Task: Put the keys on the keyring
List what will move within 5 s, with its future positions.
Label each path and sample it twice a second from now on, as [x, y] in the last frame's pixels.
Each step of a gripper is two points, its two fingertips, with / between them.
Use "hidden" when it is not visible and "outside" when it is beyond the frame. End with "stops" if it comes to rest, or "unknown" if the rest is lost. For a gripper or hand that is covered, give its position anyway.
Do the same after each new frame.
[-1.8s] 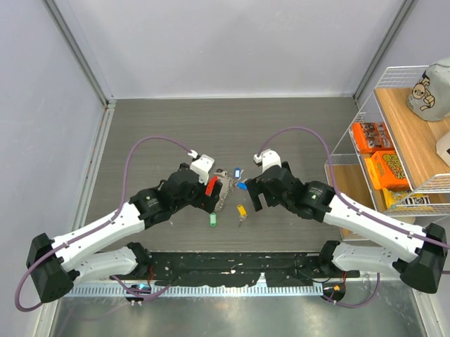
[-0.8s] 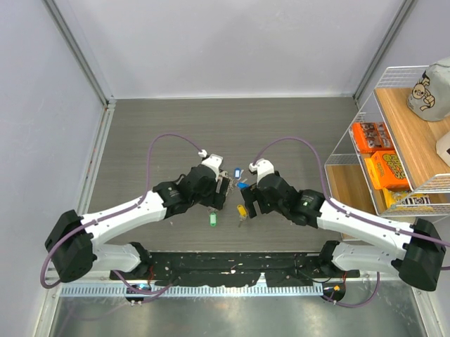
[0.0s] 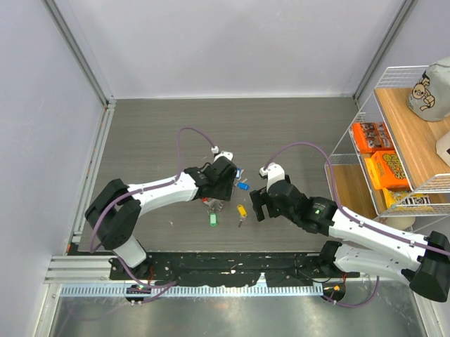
robot's left gripper: [215, 192]/[227, 194] [219, 192]/[227, 193] [214, 199]/[222, 200] [218, 200]/[222, 200] [221, 200]/[221, 200] [222, 188]/[222, 188] [213, 191]/[223, 195] [210, 191]/[226, 196] [192, 188]/[212, 193] [187, 188]/[208, 193] [187, 188]/[208, 193]
robot's right gripper: [255, 208]/[276, 197] [255, 207]/[276, 197] [255, 208]/[276, 197] [255, 208]/[276, 197] [255, 207]/[276, 196] [254, 207]/[275, 196] [252, 205]/[272, 194] [243, 196]/[259, 187] [231, 192]/[239, 188] [232, 192]/[237, 189] [234, 188]/[238, 186]

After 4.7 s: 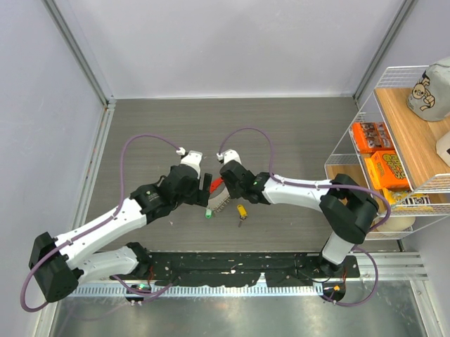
metal keyring holder with red handle: [221, 192] [221, 192] [221, 192] [221, 192] [223, 192] [235, 194] [235, 204] [229, 215] [234, 220] [234, 203] [213, 177]
key with green tag: [209, 213] [209, 213] [209, 213] [209, 213] [209, 213] [230, 213] [239, 227] [244, 244] [250, 243] [245, 231] [215, 197]
robot's left gripper: [187, 188]/[208, 193] [187, 188]/[207, 193] [187, 188]/[208, 193] [187, 188]/[207, 193] [187, 188]/[208, 194] [193, 185]/[212, 193] [201, 190]/[213, 204] [206, 197]/[213, 212] [208, 182]/[217, 206] [208, 180]/[218, 203] [186, 180]/[201, 198]
robot's right gripper: [232, 189]/[237, 186] [234, 189]/[238, 187] [235, 190]/[238, 188] [236, 190]/[238, 189] [239, 192]/[239, 192] [240, 188]/[240, 188] [235, 200]/[235, 200] [234, 202]/[234, 201] [235, 213]/[235, 212] [236, 198]/[236, 198] [210, 158]/[211, 158]

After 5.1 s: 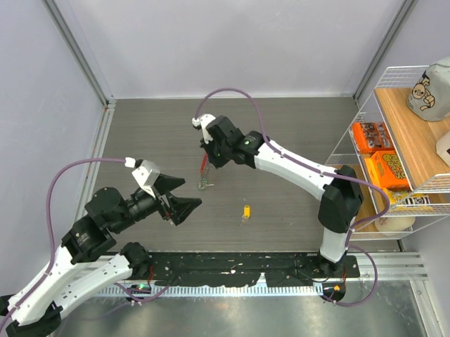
metal keyring holder with red handle: [205, 168] [217, 182] [215, 181] [214, 180] [214, 179] [216, 179] stops
key with green tag: [204, 185] [200, 179] stops
key with blue white-label tag: hidden [243, 195] [244, 190] [245, 185] hidden hidden [246, 183] stops
robot's left gripper: [185, 181]/[201, 198] [191, 181]/[207, 198] [194, 183]/[210, 200] [197, 185]/[211, 202] stops
robot's right gripper: [211, 162]/[211, 161] [235, 186]/[236, 186] [234, 189]/[234, 189] [229, 190]/[232, 187] [234, 194]/[242, 186] [227, 196]/[233, 187] [229, 189]/[234, 183] [226, 190]/[231, 184] [228, 190]/[232, 185] [230, 188]/[232, 186] [229, 186]/[229, 186]

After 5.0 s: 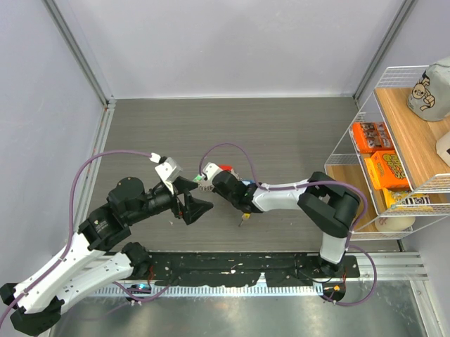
metal keyring holder with red handle: [219, 178] [215, 181] [223, 203] [224, 217] [228, 223] [224, 225] [223, 225] [223, 223] [222, 223] [220, 224] [215, 223]
key with green tag: [198, 178] [199, 177] [202, 203] [232, 246] [244, 256] [233, 258] [230, 258] [229, 255] [229, 254] [223, 255] [211, 257]
key with blue white-label tag: [247, 183] hidden [233, 206] [229, 205] [227, 205] [226, 210] [226, 207] stops
robot's left gripper: [198, 185]/[213, 203] [197, 186]/[211, 204] [196, 188]/[208, 208] [201, 193]/[209, 216] [212, 193]/[215, 217] [218, 196]/[218, 217] [221, 197]/[219, 217] [208, 198]/[207, 221] [214, 206]/[213, 218] [216, 206]/[215, 216] [218, 206]/[217, 214]
robot's right gripper: [229, 186]/[229, 186] [223, 185]/[223, 185] [222, 200]/[222, 199] [225, 207]/[225, 207] [230, 214]/[230, 213] [229, 215]/[229, 215] [227, 215]/[227, 215] [227, 214]/[227, 213] [226, 214]/[226, 213] [224, 213]/[224, 213] [222, 212]/[222, 212]

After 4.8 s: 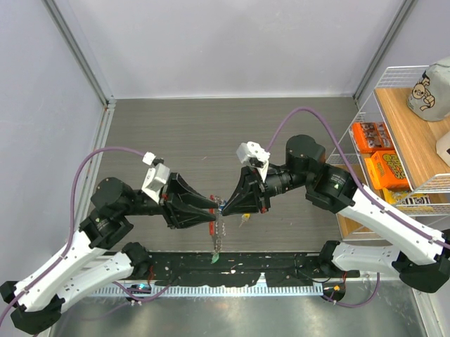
metal keyring holder with red handle: [217, 223] [212, 223] [212, 223] [221, 231] [212, 224] [219, 213] [218, 210] [215, 209] [213, 210] stops
key with green tag: [215, 258] [201, 255] [200, 246] [228, 267] [203, 257] [219, 244] [214, 243] [213, 242] [210, 245] stops
key with blue tag: [222, 207] hidden [228, 219] [223, 213] [227, 221] [224, 202] [224, 198] [221, 199] [218, 198] stops
key with blue white-label tag: [224, 206] hidden [233, 218] hidden [231, 219] [227, 199] [227, 196] [223, 198] [220, 197] stops
robot's left gripper: [218, 206]/[217, 215] [219, 208]/[218, 212] [219, 212]/[219, 212] [218, 213]/[218, 213] [218, 210]/[218, 210] [215, 195]/[215, 195] [214, 191]/[214, 191] [212, 192]/[212, 192] stops
robot's right gripper: [222, 213]/[222, 212] [222, 212]/[222, 212] [221, 212]/[221, 212] [224, 215]/[220, 203] [236, 215]/[233, 200] [242, 213]/[240, 199] [230, 200]/[229, 193] [222, 195]/[222, 190] [220, 196]/[219, 192] stops

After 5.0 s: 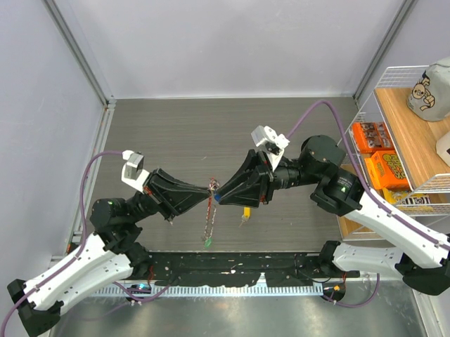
metal keyring holder with red handle: [210, 209] [209, 209] [207, 210] [207, 211] [211, 211] [216, 215] [223, 225] [216, 230] [211, 234] [209, 232] [208, 230]
key with green tag: [207, 242] [206, 244] [203, 245] [201, 244] [204, 242] [209, 249] [223, 254] [210, 258] [198, 257] hidden hidden
key with blue tag: [217, 197] [217, 199] [215, 198] [218, 201] [221, 204] [225, 206] [232, 216] [226, 221] [223, 225] [221, 223] [218, 221]
key with blue white-label tag: [219, 197] [218, 198] [216, 197] [220, 201] [223, 203] [228, 206] [235, 215] [229, 220] [226, 223] [224, 221] [222, 219]
robot's left gripper: [209, 190]/[209, 190] [207, 190]/[207, 190] [207, 190]/[207, 190] [207, 190]/[207, 190] [208, 189]/[207, 196] [197, 193]/[197, 213] [210, 200]/[210, 216] [212, 209]/[211, 218] [210, 211]/[209, 219] [210, 212]/[209, 219] [210, 215]/[210, 215]
robot's right gripper: [220, 200]/[218, 192] [220, 200]/[218, 192] [215, 199]/[213, 191] [213, 196]/[213, 195] [217, 199]/[217, 199] [221, 203]/[221, 203] [225, 213]/[225, 213] [218, 215]/[218, 214] [217, 221]/[217, 220] [212, 216]/[212, 216] [213, 216]/[213, 216]

